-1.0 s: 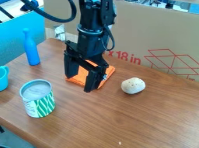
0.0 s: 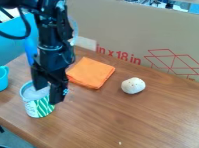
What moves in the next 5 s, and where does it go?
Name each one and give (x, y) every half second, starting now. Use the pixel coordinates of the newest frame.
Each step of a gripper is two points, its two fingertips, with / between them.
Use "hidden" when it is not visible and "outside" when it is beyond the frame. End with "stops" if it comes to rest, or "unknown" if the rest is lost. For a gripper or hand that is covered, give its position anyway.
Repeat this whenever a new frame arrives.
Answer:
green and white tin can: (38, 99) (38, 99) (38, 99) (38, 99) (38, 99) (41, 100) (61, 108) (89, 124) (110, 134) (109, 131) (105, 124)
black robot gripper: (39, 89)/(53, 104) (30, 88)/(45, 102) (25, 90)/(40, 103) (27, 90)/(41, 103) (29, 91)/(44, 104) (36, 97)/(51, 109) (58, 105)/(73, 118) (87, 121)/(103, 138) (107, 131)/(127, 147) (104, 123)/(123, 141) (85, 98)/(103, 114)

